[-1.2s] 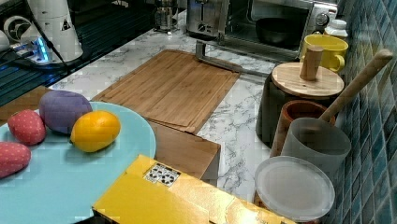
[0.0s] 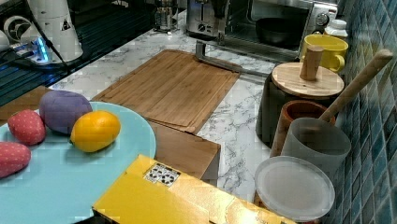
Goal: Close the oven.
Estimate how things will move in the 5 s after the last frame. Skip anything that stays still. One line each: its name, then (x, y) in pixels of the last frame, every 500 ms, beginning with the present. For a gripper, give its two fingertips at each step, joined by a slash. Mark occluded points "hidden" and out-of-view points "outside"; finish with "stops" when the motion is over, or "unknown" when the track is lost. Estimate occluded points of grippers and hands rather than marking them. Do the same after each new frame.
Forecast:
glass toaster oven door: (246, 54) (246, 54) (246, 54) (246, 54) (246, 54) (247, 52) (247, 49) (247, 46) (251, 41) (256, 35) (260, 29)
robot gripper: outside outside (203, 57)/(224, 61) (210, 59)/(228, 61) (218, 61)/(233, 62) (219, 58)/(234, 59) (220, 54)/(234, 56) (221, 51)/(235, 53) outside outside outside

